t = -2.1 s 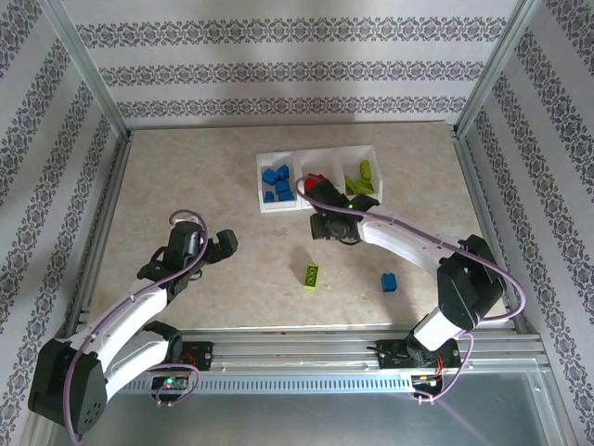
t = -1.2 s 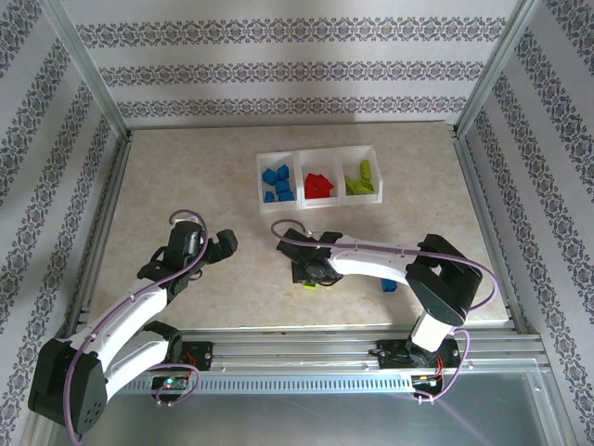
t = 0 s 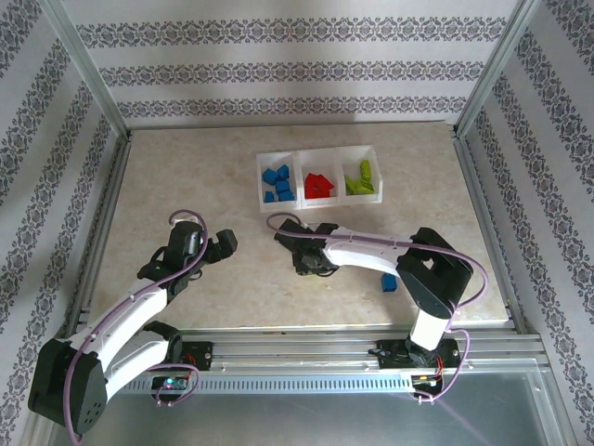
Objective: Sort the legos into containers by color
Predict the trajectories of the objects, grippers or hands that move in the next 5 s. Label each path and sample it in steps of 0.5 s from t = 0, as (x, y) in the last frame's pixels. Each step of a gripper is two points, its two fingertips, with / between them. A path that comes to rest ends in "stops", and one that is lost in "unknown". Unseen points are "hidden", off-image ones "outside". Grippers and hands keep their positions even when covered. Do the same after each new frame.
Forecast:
robot's left gripper: (202, 247)/(230, 237) (201, 248)/(230, 238) (202, 248)/(230, 238) (202, 248)/(230, 238) (201, 248)/(230, 238) (201, 248)/(230, 238) (201, 244)/(230, 235) (223, 236)/(253, 234) (293, 232)/(321, 247) (363, 261)/(379, 290) (384, 264)/(393, 294)
robot's right gripper: (307, 265)/(316, 264) (329, 219)/(339, 218) (349, 179)/(359, 179) (351, 164)/(361, 164) (348, 162)/(362, 161) (348, 160)/(365, 160) (355, 159)/(380, 158) (379, 170)/(414, 175) (409, 186)/(446, 199) (419, 196)/(457, 210) (420, 200)/(458, 215)

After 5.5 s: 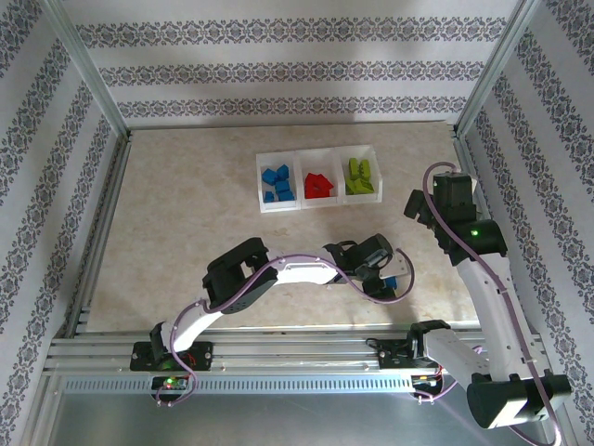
blue lego brick: (389, 282) (389, 281) (382, 275) (345, 238) (305, 198) (280, 176) stops
robot's left gripper: (386, 268)/(392, 293) (386, 273)/(390, 289) (376, 264)/(380, 278) (336, 211)/(345, 223) (285, 174)/(297, 182) (277, 172)/(289, 176) (271, 175)/(288, 180) (262, 154)/(285, 160) (216, 156)/(251, 159) (171, 196)/(207, 192) (148, 228)/(183, 219)
robot's right gripper: (420, 201)/(458, 216) (420, 202)/(458, 217) (420, 202)/(458, 217) (419, 202)/(457, 216) (416, 206)/(453, 221) (413, 207)/(449, 222) (412, 208)/(448, 223) (412, 207)/(447, 223) (411, 207)/(446, 223) (410, 209)/(445, 225) (409, 214)/(442, 228)

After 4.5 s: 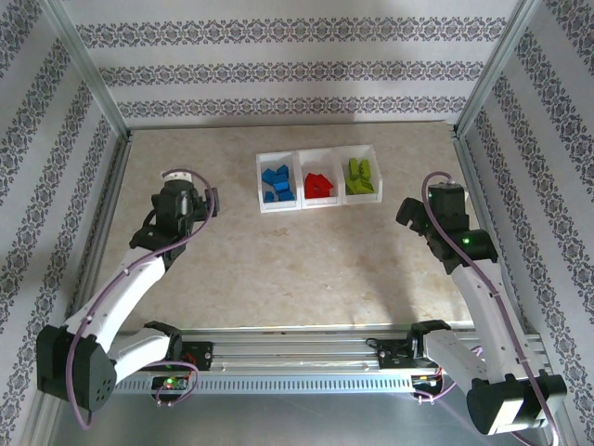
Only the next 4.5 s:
robot's left gripper: (172, 195)/(208, 191) (149, 228)/(183, 219) (151, 227)/(184, 220) (164, 215)/(197, 213) (179, 210)/(210, 211) (179, 205)/(210, 207) stops
robot's right gripper: (410, 209)/(445, 225) (409, 214)/(442, 228) (408, 223)/(442, 233) (407, 218)/(440, 226) (401, 211)/(434, 218) (395, 211)/(427, 216) (391, 197)/(423, 200) (385, 201)/(416, 202) (389, 200)/(421, 203) (389, 200)/(421, 203)

